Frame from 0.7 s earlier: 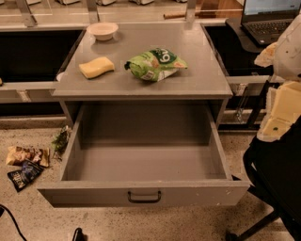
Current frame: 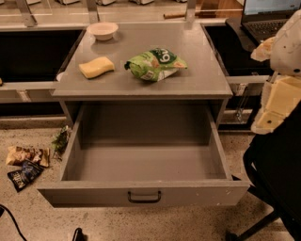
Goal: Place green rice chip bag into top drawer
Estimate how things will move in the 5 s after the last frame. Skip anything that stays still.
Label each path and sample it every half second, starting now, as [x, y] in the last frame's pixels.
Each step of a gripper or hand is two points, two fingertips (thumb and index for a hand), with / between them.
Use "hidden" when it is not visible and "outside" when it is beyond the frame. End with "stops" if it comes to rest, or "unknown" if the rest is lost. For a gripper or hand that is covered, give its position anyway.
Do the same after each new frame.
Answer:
robot gripper with cream fingers: [255, 130]/[252, 56] [235, 116]/[230, 49] [219, 108]/[215, 45] [205, 103]/[204, 41] [192, 97]/[192, 38] [181, 86]/[180, 29] [170, 81]/[170, 26] [160, 80]/[160, 26] [153, 80]/[151, 28] [146, 80]/[143, 35] [143, 78]/[141, 44]

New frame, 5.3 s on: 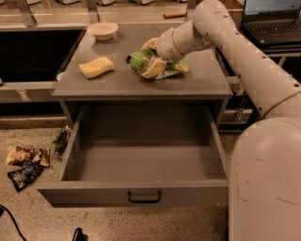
green rice chip bag: [157, 64] [162, 63] [163, 68] [162, 76] [159, 92] [155, 111] [154, 121] [157, 127] [164, 137] [167, 140] [167, 143]
robot gripper with cream fingers: [142, 75]/[141, 49] [149, 66]/[151, 46] [151, 68]/[154, 50] [149, 76]/[153, 56] [146, 91]/[149, 71] [141, 111]/[144, 91] [139, 120]/[142, 101] [141, 127]/[144, 109] [147, 137]/[149, 120] [149, 140]/[152, 124] [150, 142]/[153, 126]

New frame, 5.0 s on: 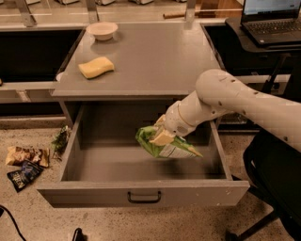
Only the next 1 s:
green rice chip bag: [167, 143] [161, 153] [157, 158]
black office chair: [277, 165] [272, 166] [268, 169]
robot gripper with cream fingers: [150, 142]/[153, 126] [153, 150]/[154, 122] [161, 155]/[162, 104]
human hand: outside [267, 120]/[257, 118] [259, 120]/[247, 116]

